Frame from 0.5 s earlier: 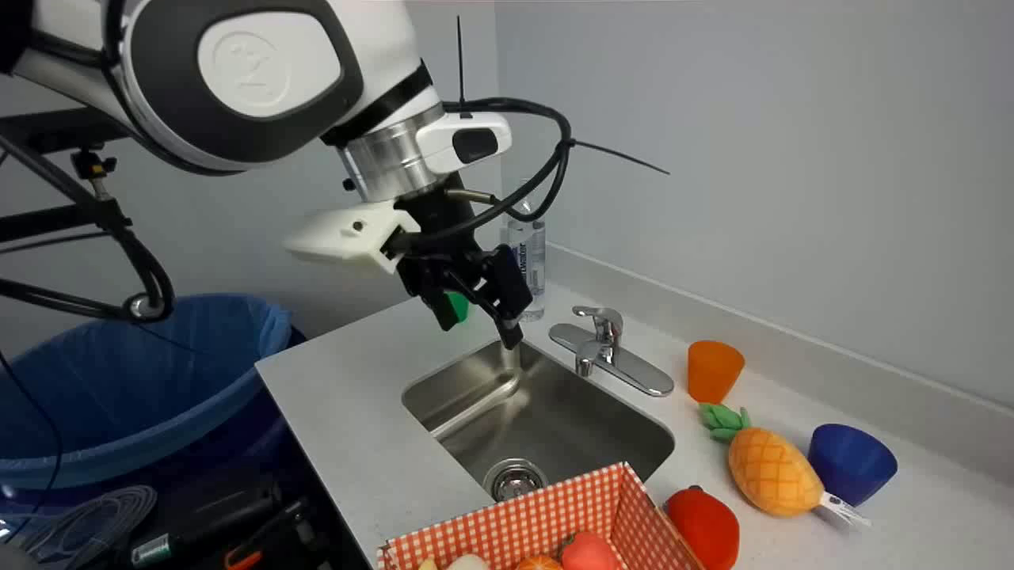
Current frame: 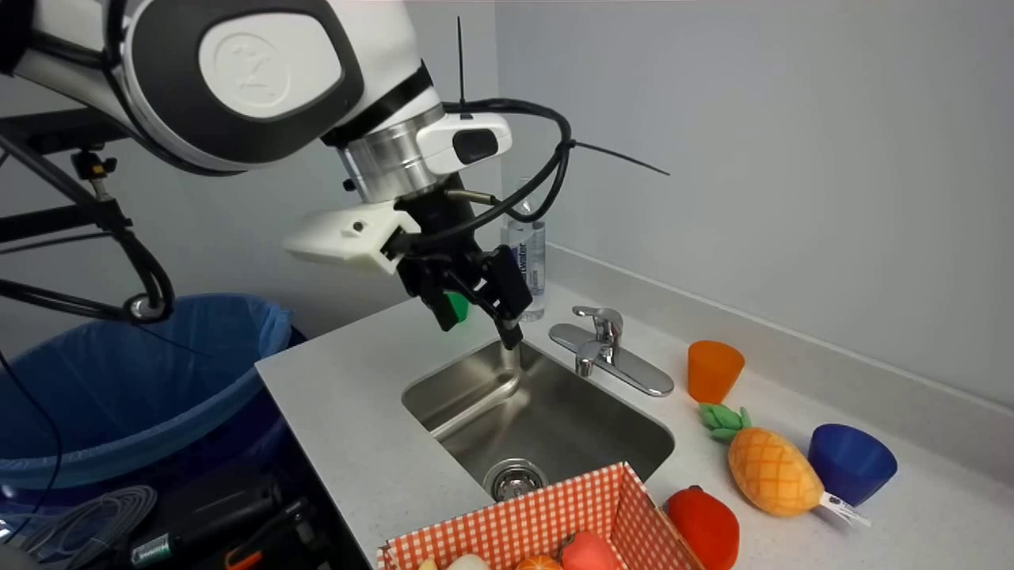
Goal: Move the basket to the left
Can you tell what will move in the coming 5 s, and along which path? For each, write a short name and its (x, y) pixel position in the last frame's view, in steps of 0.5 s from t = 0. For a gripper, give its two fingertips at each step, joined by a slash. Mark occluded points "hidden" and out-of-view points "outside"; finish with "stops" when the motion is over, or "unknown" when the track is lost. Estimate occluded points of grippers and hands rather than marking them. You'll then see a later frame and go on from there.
red checkered basket of toy fruit: (551, 568) (551, 568) (551, 568) (551, 568) (551, 568) (550, 565) (546, 558) (542, 551) (528, 519) (492, 485) (462, 463)
gripper: (513, 342)/(454, 327) (513, 342)/(454, 327) (508, 362)/(460, 334) (528, 406)/(490, 364) (546, 462)/(509, 412) (552, 500)/(514, 448) (552, 504)/(522, 469) (537, 484)/(531, 478) (518, 449)/(514, 445) (482, 419)/(478, 417) (449, 398)/(445, 397)

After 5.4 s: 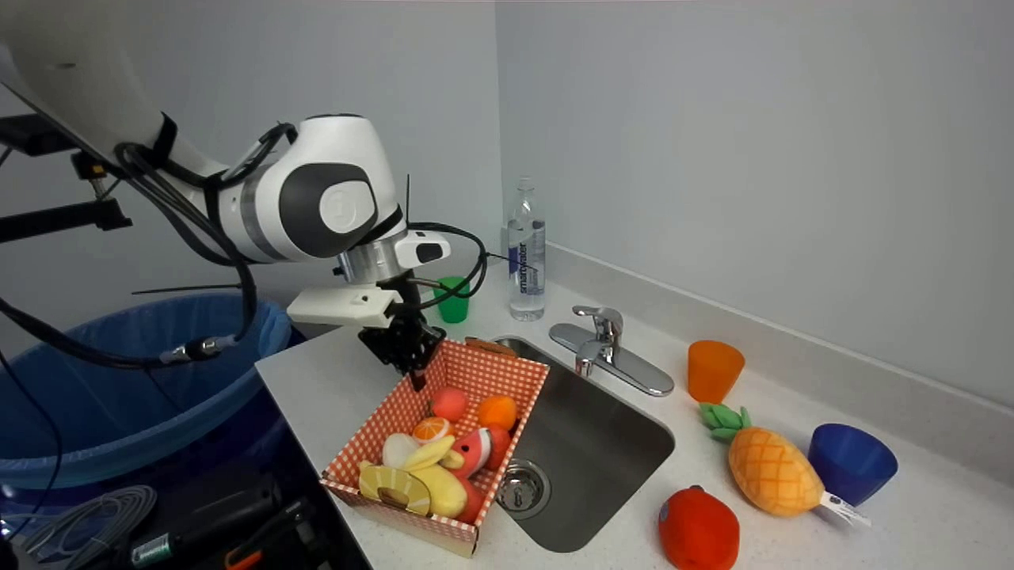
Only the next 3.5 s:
red checkered basket of toy fruit: (437, 446) (410, 426) (387, 401) (382, 388) (380, 388) (380, 396) stops
gripper: (420, 386)/(415, 386) (388, 376)/(383, 376) (359, 355)/(354, 355) (346, 344)/(341, 344) (340, 346)/(335, 347) (345, 352)/(329, 355) (360, 340)/(312, 349) (364, 316)/(307, 329)

